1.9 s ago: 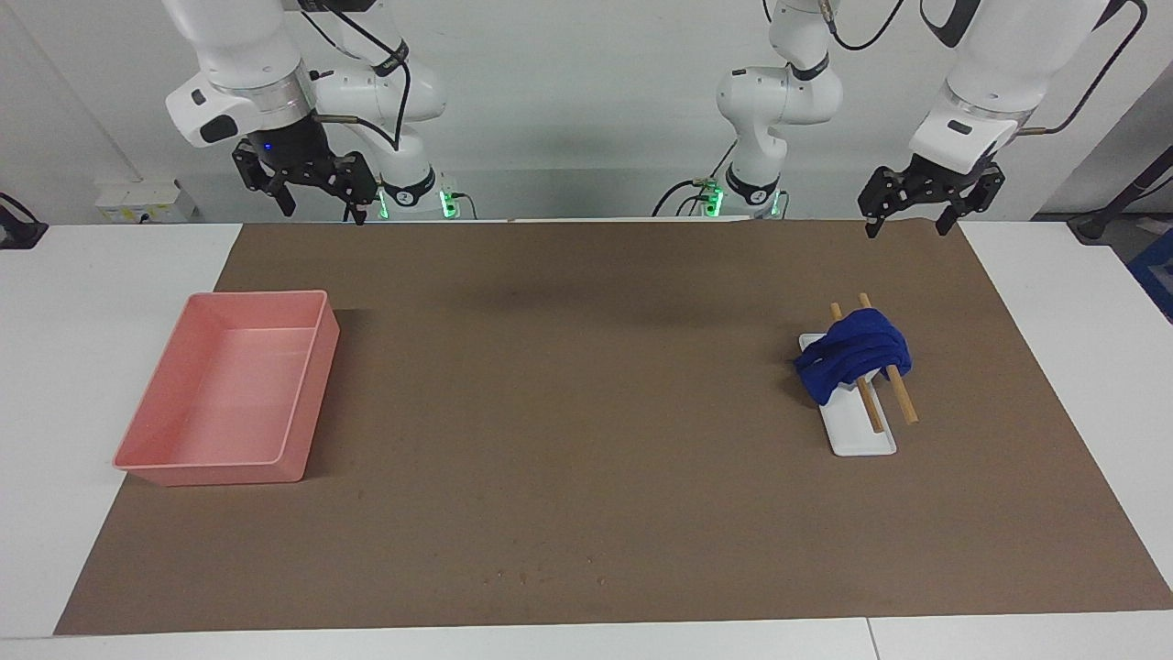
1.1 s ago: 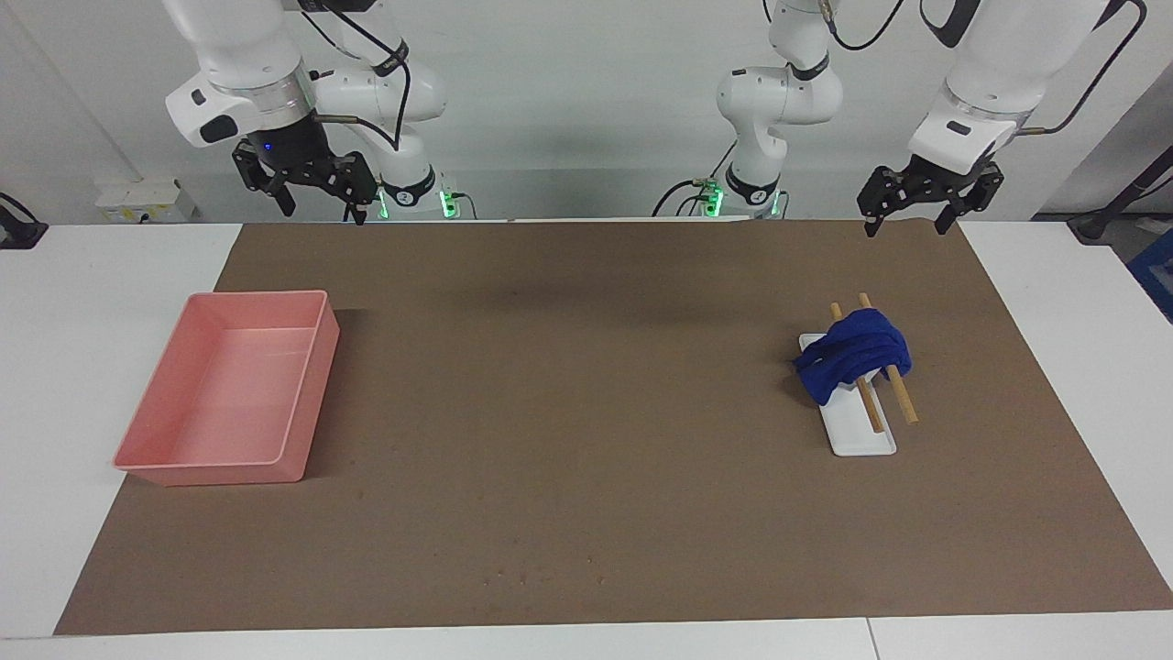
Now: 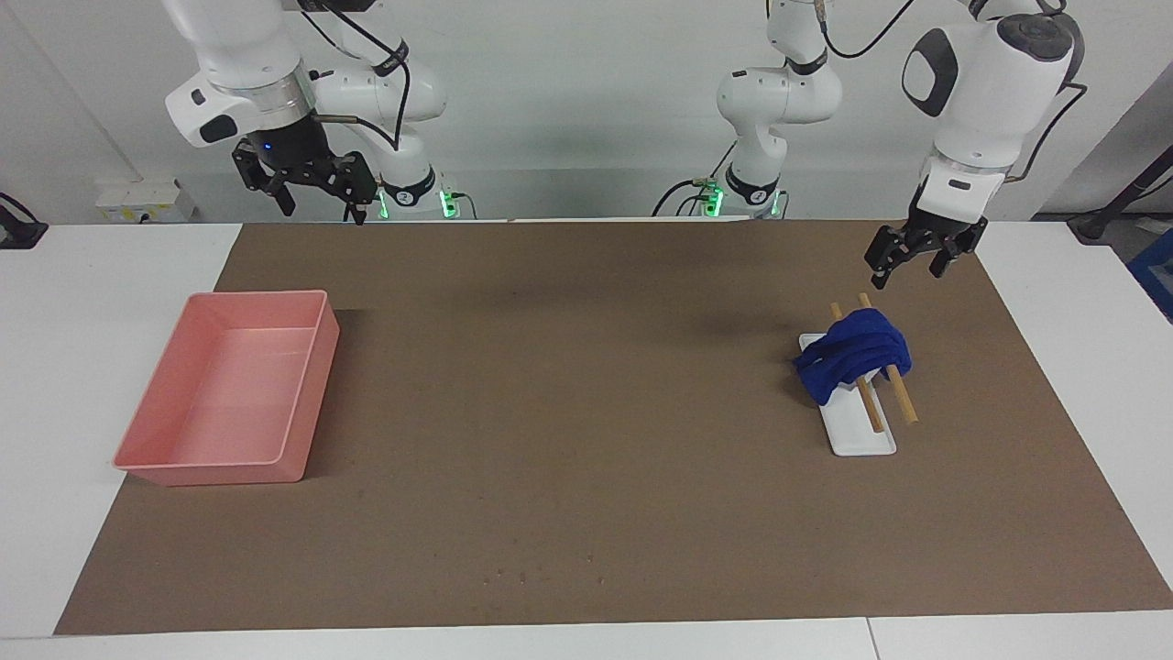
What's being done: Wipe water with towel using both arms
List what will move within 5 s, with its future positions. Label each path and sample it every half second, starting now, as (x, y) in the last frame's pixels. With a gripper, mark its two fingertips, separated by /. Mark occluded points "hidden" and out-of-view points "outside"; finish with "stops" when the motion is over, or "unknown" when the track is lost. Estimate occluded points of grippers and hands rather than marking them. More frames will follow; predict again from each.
robot's left gripper: (882, 283)/(937, 272) (873, 314)/(893, 281) (889, 341)/(883, 304) (898, 370)/(881, 333) (897, 371)/(879, 336) (887, 361)/(886, 358) (877, 352)/(877, 351) (881, 348)/(880, 347) (878, 363)/(870, 325) (876, 358)/(868, 315) (887, 367)/(878, 326)

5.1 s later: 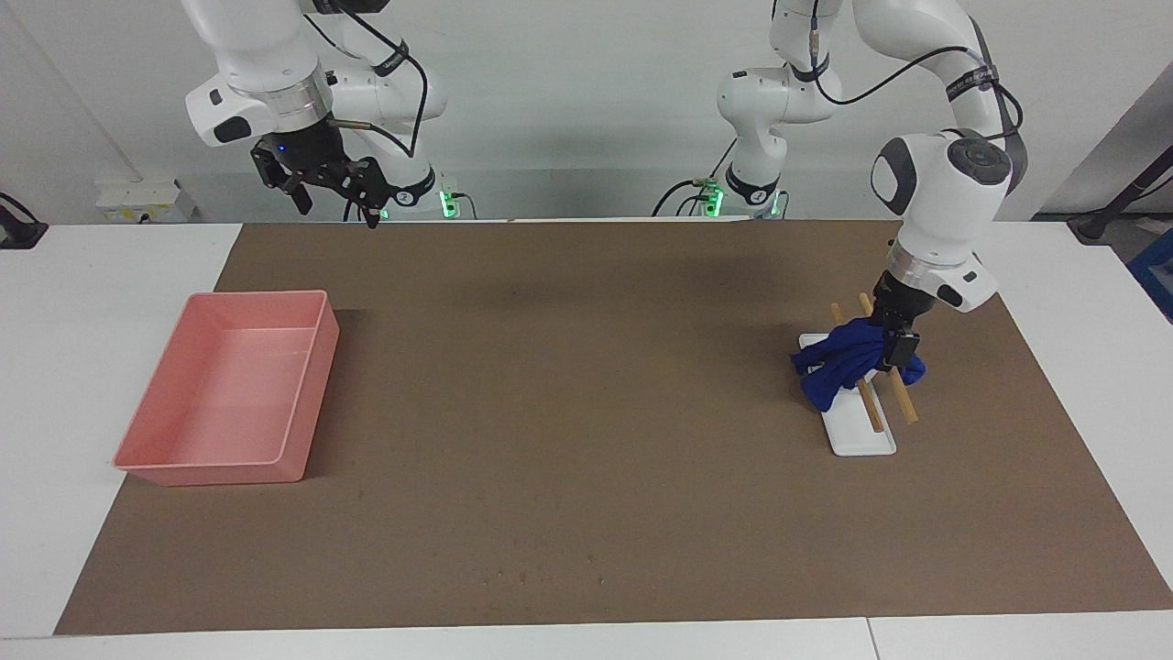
blue towel: (856, 359) (856, 360) (856, 361) (858, 365) (866, 342) (807, 322) (724, 309) (644, 293) (600, 267) stops
robot's left gripper: (885, 369)/(877, 328) (883, 369)/(874, 330) (874, 370)/(871, 332) (874, 361)/(873, 354) (886, 336)/(886, 336) (826, 310)/(826, 310) (722, 297)/(722, 297) (658, 276)/(658, 276) (604, 241)/(604, 241) stops
robot's right gripper: (310, 210)/(373, 222) (315, 210)/(378, 222) (316, 210)/(379, 222) (316, 210)/(379, 222) (316, 210)/(379, 222) (361, 215)/(414, 229) (476, 207)/(494, 239) (556, 205)/(559, 252) (589, 214)/(592, 262) (598, 223)/(601, 257) (600, 234)/(601, 245)

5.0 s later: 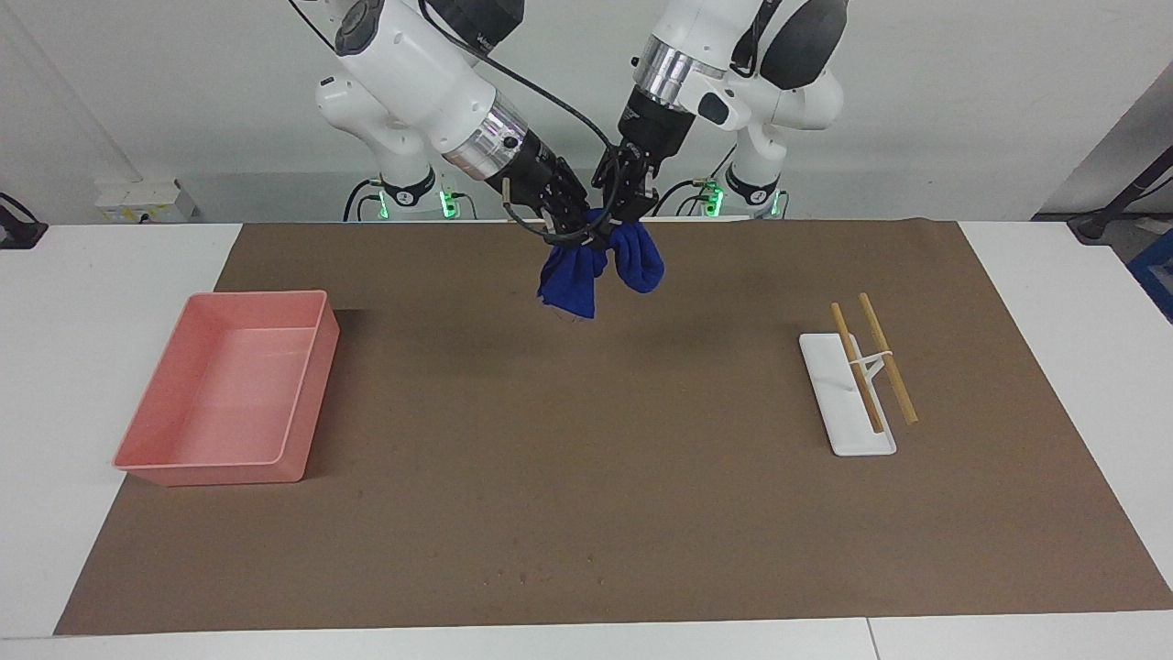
blue towel: (598, 266) (598, 266) (592, 268) (577, 269) (533, 311) (485, 426) (467, 476) (473, 475) (475, 440) (479, 376) (472, 318)
robot's left gripper: (603, 236)/(603, 236) (602, 236)/(600, 232) (607, 240)/(594, 212) (677, 263)/(653, 225) (778, 284)/(761, 243) (835, 275)/(844, 239) (866, 262)/(903, 237) (881, 262)/(937, 248) (882, 275)/(937, 261) (875, 273)/(930, 258) (871, 269)/(930, 261)
robot's right gripper: (600, 234)/(601, 246) (598, 234)/(599, 245) (594, 240)/(594, 251) (581, 244)/(581, 254) (537, 285)/(539, 294) (489, 401)/(494, 409) (468, 455)/(473, 463) (477, 447)/(482, 455) (476, 411)/(482, 417) (481, 346)/(488, 352) (473, 284)/(480, 290)

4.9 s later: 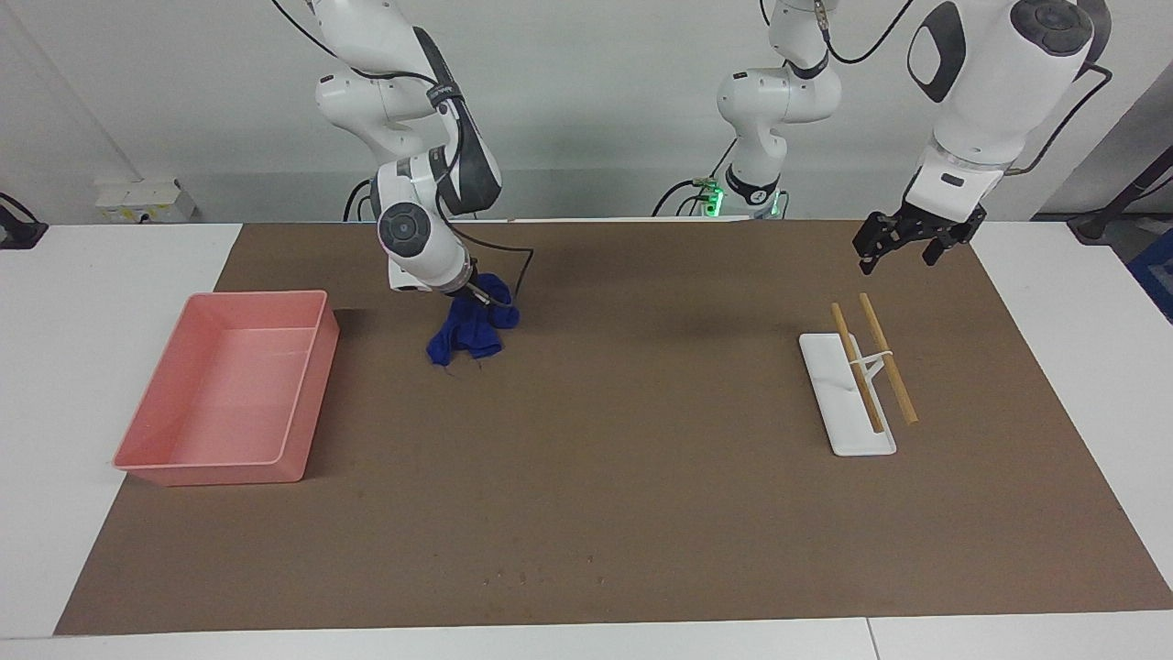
blue towel: (473, 321) (467, 304) (392, 299) (295, 303) (241, 331) (241, 350) (250, 361) stops
robot's left gripper: (869, 270)/(928, 260) (871, 269)/(931, 261) (871, 269)/(930, 261) (870, 269)/(930, 261) (871, 269)/(930, 261) (871, 262)/(932, 256) (873, 262)/(933, 256) (873, 262)/(933, 256) (870, 260)/(931, 254) (873, 247)/(934, 242) (873, 247)/(934, 243)
robot's right gripper: (473, 293)/(480, 299) (466, 279)/(474, 284) (380, 276)/(388, 281) (274, 276)/(284, 280) (219, 306)/(230, 308) (234, 332)/(245, 334) (206, 316)/(246, 322) (219, 280)/(281, 287) (240, 261)/(306, 270) (250, 239)/(319, 245) (224, 227)/(291, 236)

